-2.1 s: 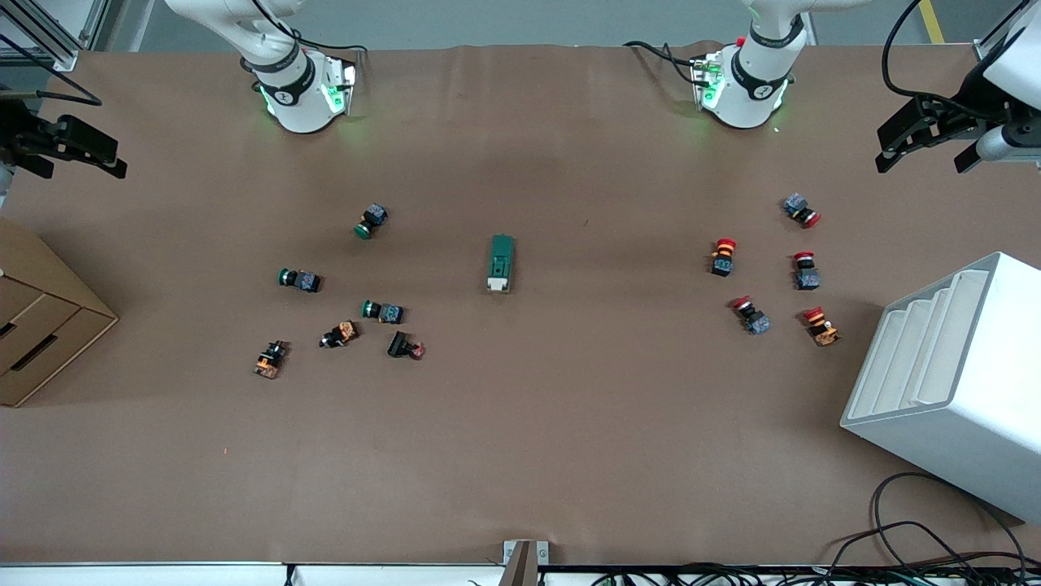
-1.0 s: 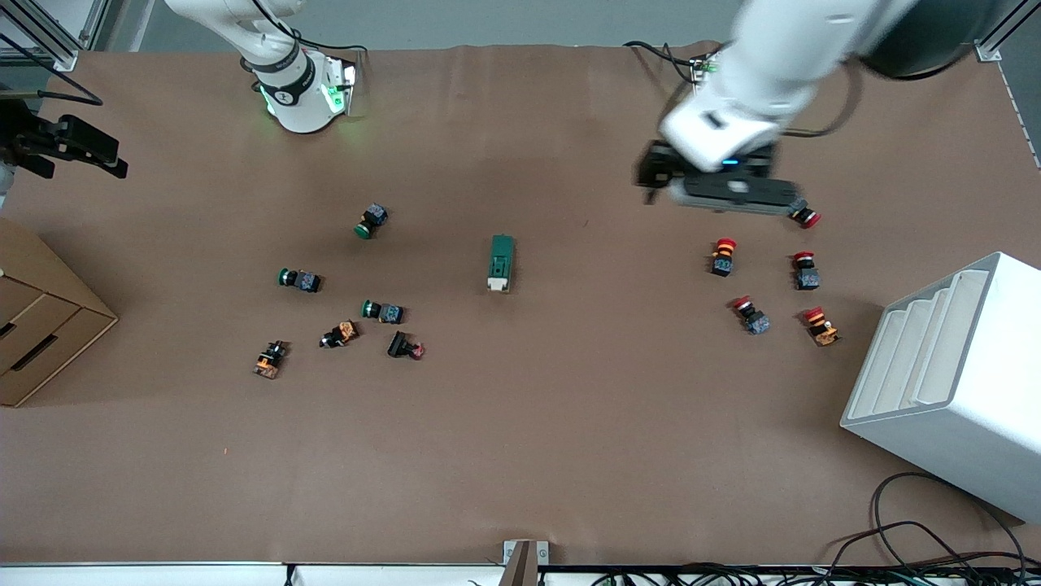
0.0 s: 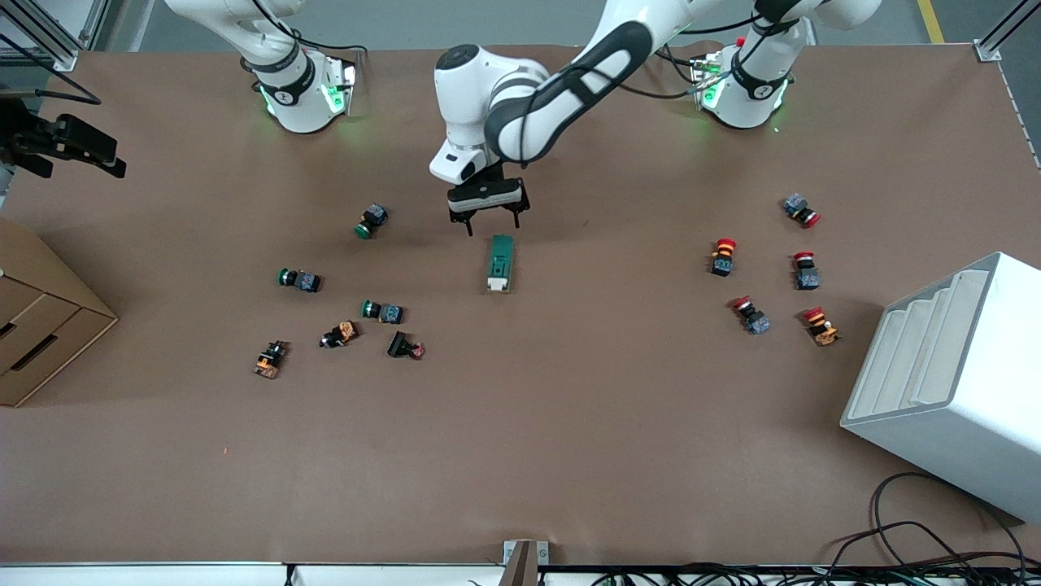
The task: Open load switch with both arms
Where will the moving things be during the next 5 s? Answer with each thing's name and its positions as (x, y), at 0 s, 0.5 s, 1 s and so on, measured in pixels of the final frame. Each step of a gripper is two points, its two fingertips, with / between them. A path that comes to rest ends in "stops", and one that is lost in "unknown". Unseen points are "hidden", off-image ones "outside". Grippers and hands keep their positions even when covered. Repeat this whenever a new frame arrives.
robot's left gripper: (473, 233)/(515, 225) (481, 240)/(521, 239) (489, 243)/(527, 246) (490, 243)/(528, 246) (489, 241)/(528, 244) (489, 241)/(527, 245) (485, 238)/(523, 242) stops
robot's right gripper: (53, 171)/(121, 171) (66, 181)/(133, 181) (123, 248)/(182, 248) (252, 257)/(302, 276) (394, 266)/(431, 296) (444, 274)/(468, 310) (469, 264)/(491, 300) (474, 257)/(496, 292) (474, 255)/(496, 290) (471, 250)/(494, 286) (472, 219)/(496, 254)

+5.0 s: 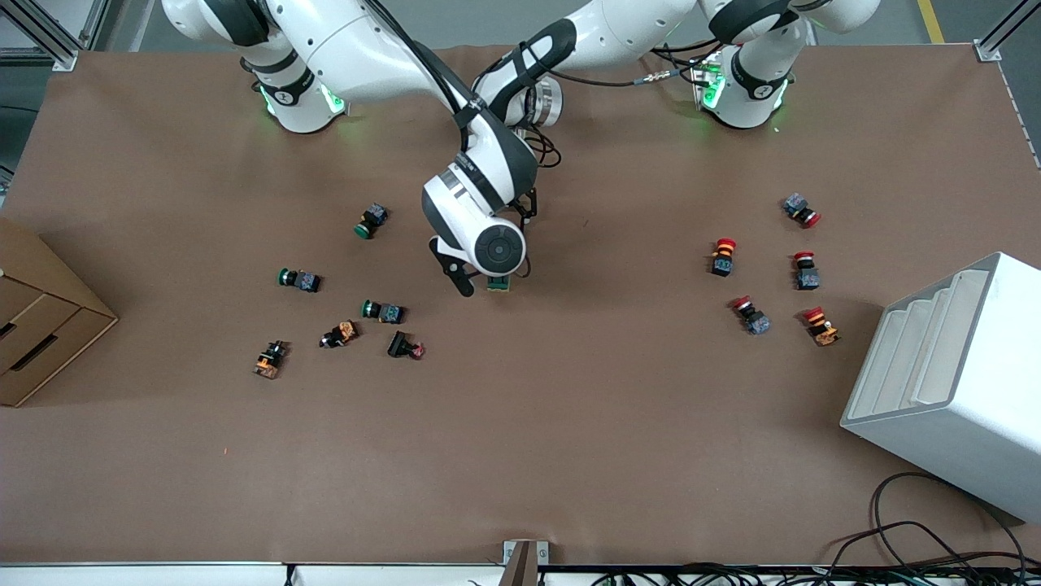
robot's left gripper: (482, 232)/(520, 235) (482, 232)/(520, 235) (482, 232)/(520, 235) (482, 232)/(520, 235) (483, 232)/(522, 235) (483, 223)/(523, 220) (457, 233)/(500, 220) (482, 259)/(530, 240) (511, 274)/(561, 255) (535, 281)/(589, 263) (619, 307)/(680, 289)
robot's right gripper: (472, 220)/(496, 255) (475, 209)/(499, 243) (476, 207)/(500, 241) (475, 207)/(499, 241) (445, 239)/(477, 271) (288, 268)/(339, 287) (142, 269)/(201, 275) (117, 261)/(176, 265) (106, 262)/(167, 265) (77, 263)/(141, 264) (58, 255)/(125, 256)

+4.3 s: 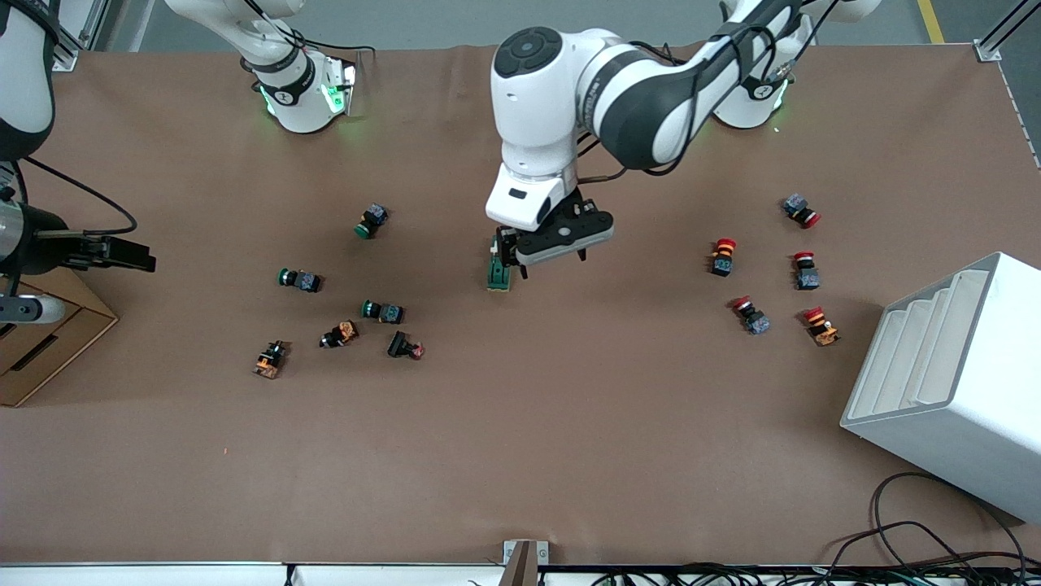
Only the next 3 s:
robot's left gripper: (525, 274)/(578, 257) (585, 309)/(642, 291) (715, 300)/(783, 290) (848, 226)/(926, 227) (891, 169)/(969, 172) (887, 159)/(963, 162) (880, 154)/(955, 157)
robot's right gripper: (89, 263)/(151, 265) (68, 262)/(134, 263) (59, 240)/(126, 241) (47, 211)/(112, 212) (47, 180)/(116, 179) (44, 173)/(113, 173) (32, 171)/(103, 170)

